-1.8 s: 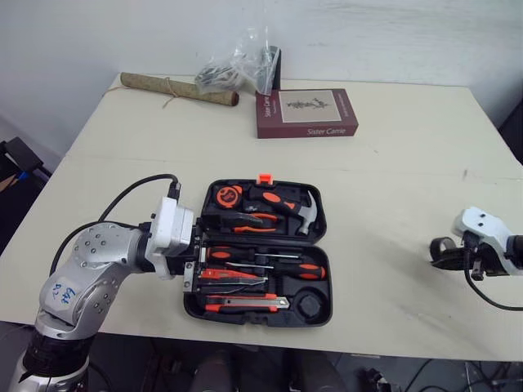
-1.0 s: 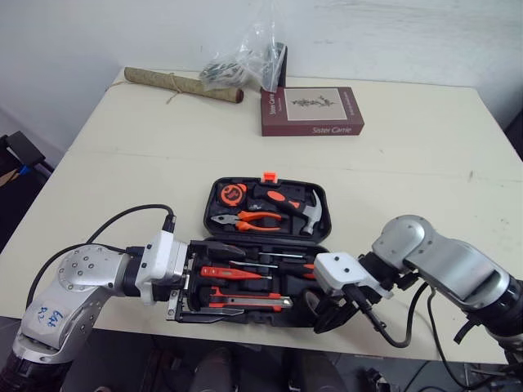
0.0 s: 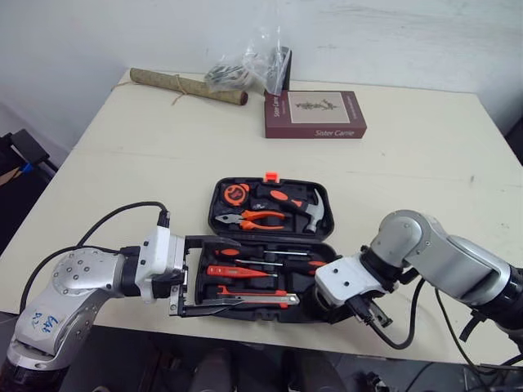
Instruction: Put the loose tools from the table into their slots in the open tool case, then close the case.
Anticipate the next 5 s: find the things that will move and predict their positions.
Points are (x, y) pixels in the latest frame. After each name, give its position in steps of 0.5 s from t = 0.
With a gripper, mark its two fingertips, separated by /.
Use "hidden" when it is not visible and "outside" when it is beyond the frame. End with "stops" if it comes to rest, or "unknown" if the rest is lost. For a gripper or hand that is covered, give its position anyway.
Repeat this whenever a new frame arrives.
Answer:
black tape roll: (326, 297) (327, 283) (333, 267) (326, 278) (324, 285) (323, 286) (325, 288) (325, 289) (322, 287) (321, 290) (320, 294)
left gripper: (241, 244)/(244, 302) (244, 245)/(248, 301) (247, 248)/(253, 305) (247, 248)/(253, 305) (247, 249)/(253, 305) (239, 245)/(244, 301) (226, 240)/(233, 293) (219, 238)/(226, 285) (210, 237)/(210, 254) (214, 232)/(212, 236) (213, 222)/(215, 228)
right gripper: (315, 295)/(329, 321) (317, 283)/(331, 306) (323, 268)/(335, 292) (315, 278)/(329, 301) (311, 278)/(334, 306) (309, 274)/(334, 311) (301, 281)/(303, 287) (305, 277)/(308, 282) (323, 248)/(325, 254) (329, 236)/(330, 243) (330, 234)/(329, 243)

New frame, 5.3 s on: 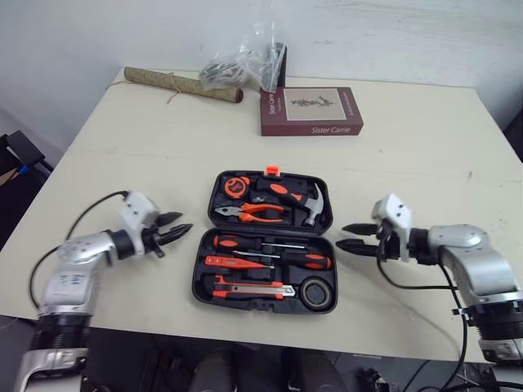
black tape roll: (316, 294) (316, 294) (315, 292) (314, 290) (315, 267) (323, 265) hidden hidden hidden hidden hidden
black plastic tool case: (267, 243) (267, 243) (267, 241) (266, 238) (271, 206) (278, 227) (287, 247) (283, 246) (270, 232) (277, 233) (277, 233)
left gripper: (182, 214)/(193, 225) (205, 195)/(211, 198) (212, 197)/(215, 200) (219, 198)/(219, 203) (209, 176)/(216, 180) (200, 196)/(208, 208) (144, 190)/(154, 201) (227, 202)/(230, 206) (227, 230)/(228, 235) (275, 205)/(277, 210) (284, 212)/(286, 216)
right gripper: (342, 228)/(335, 243) (328, 214)/(325, 220) (325, 212)/(322, 217) (321, 209)/(320, 215) (328, 185)/(325, 190) (346, 198)/(337, 207) (378, 270)/(373, 284) (324, 287)/(322, 292) (315, 225)/(313, 230) (337, 214)/(334, 218) (329, 244)/(327, 248)

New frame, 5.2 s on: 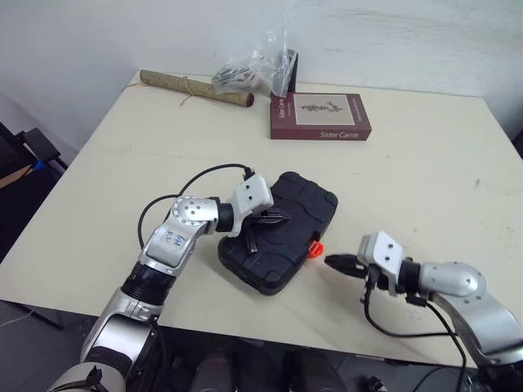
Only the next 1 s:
right gripper: (326, 256)/(324, 261) (309, 258)/(308, 263) (308, 247)/(307, 252)

